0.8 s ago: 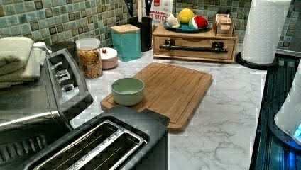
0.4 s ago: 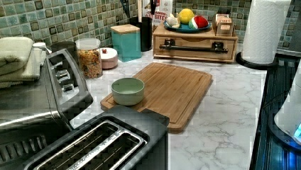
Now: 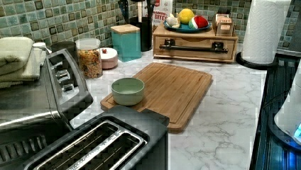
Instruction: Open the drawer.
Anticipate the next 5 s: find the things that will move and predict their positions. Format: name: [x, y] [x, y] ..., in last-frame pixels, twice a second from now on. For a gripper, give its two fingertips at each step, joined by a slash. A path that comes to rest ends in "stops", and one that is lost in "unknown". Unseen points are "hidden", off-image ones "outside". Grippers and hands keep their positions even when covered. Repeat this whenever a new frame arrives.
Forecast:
robot gripper: [127, 23]/[150, 18] [143, 31]/[158, 24] [160, 39]/[167, 30] [173, 44]/[181, 34] [180, 44]/[198, 36] [180, 46]/[196, 36] [177, 54]/[185, 41] [180, 62]/[184, 48] [183, 65]/[186, 50] [184, 66]/[186, 52] [182, 70]/[184, 55]

